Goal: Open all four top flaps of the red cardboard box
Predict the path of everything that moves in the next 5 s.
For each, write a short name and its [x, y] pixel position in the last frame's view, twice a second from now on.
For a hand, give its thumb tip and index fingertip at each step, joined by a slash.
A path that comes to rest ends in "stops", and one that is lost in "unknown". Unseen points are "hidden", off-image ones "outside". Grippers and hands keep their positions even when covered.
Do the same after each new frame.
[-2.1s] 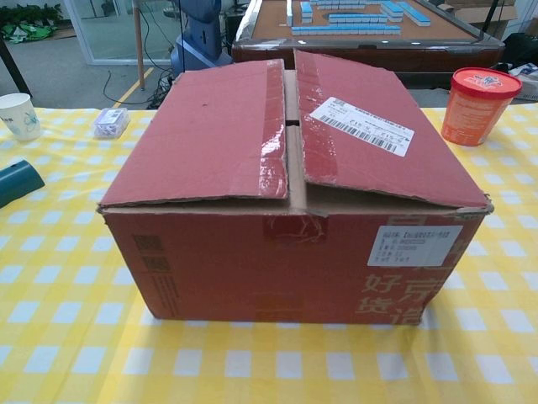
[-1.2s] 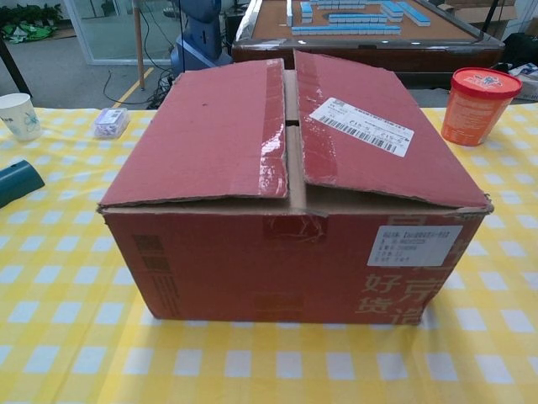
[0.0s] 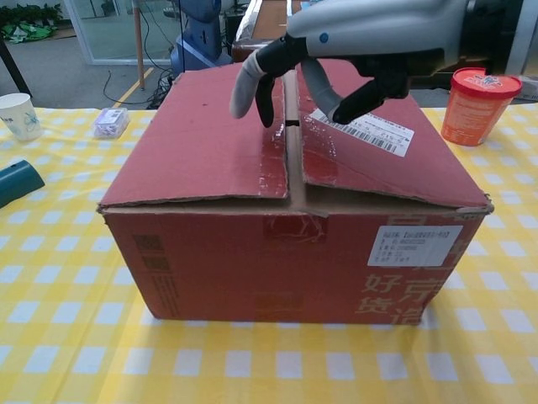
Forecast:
left robot hand: outside outside outside outside outside outside outside outside [114, 95]/[180, 63] [241, 130]/[300, 82] [288, 156]/[333, 113]
right robot hand: [308, 63]/[237, 113] [321, 82]/[256, 129] [364, 21]/[285, 75] outside outside outside outside outside outside outside outside

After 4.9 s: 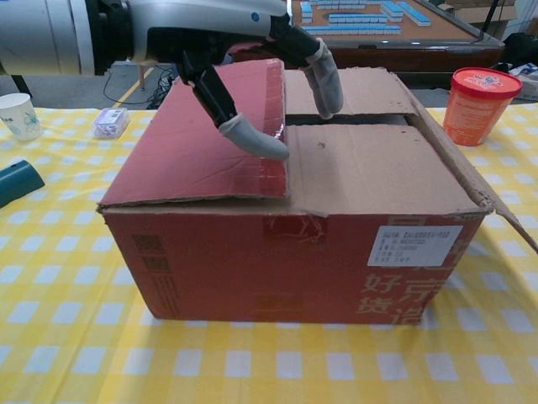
red cardboard box: [293, 190] [293, 190] [293, 190] [281, 193] [274, 194] stops
left robot hand: [285, 153]/[335, 109] [302, 167]/[328, 133] [288, 167]/[298, 138] [267, 144]/[270, 116] [255, 114]/[254, 89] outside outside outside outside outside outside
right robot hand: outside outside outside outside outside outside outside outside outside [536, 72]/[516, 11] [514, 76]/[437, 13]

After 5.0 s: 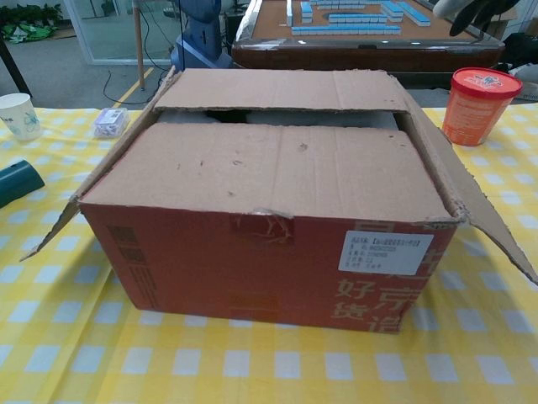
right robot hand: [514, 76]/[437, 13] [411, 97]/[343, 25] [362, 122]/[299, 46] [353, 115]/[297, 42] [351, 121]/[295, 52] [344, 108]/[290, 37] [338, 42]/[292, 11] outside outside outside [354, 14]/[313, 8]

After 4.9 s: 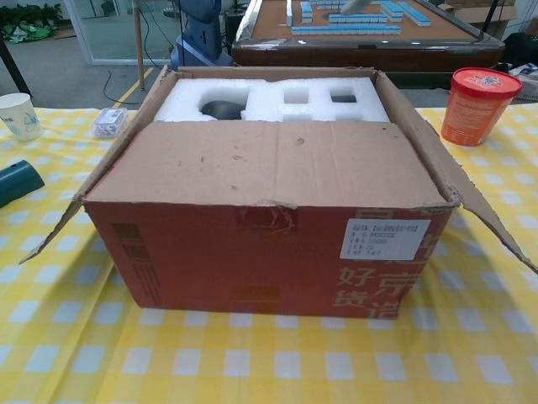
right robot hand: [344, 11]/[307, 0] [393, 28]/[338, 39] [407, 76]/[351, 95] [400, 95]/[350, 119] [402, 92]/[351, 120] [404, 92]/[353, 122] [406, 84]/[356, 118] [424, 40]/[360, 82] [442, 3]/[367, 33] [453, 0]/[380, 8] outside

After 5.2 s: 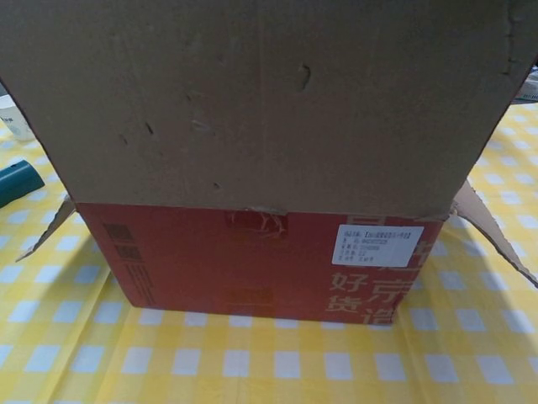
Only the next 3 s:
right robot hand: outside [530, 7]/[462, 29] [536, 13]/[470, 46] [536, 13]/[482, 37] outside outside outside

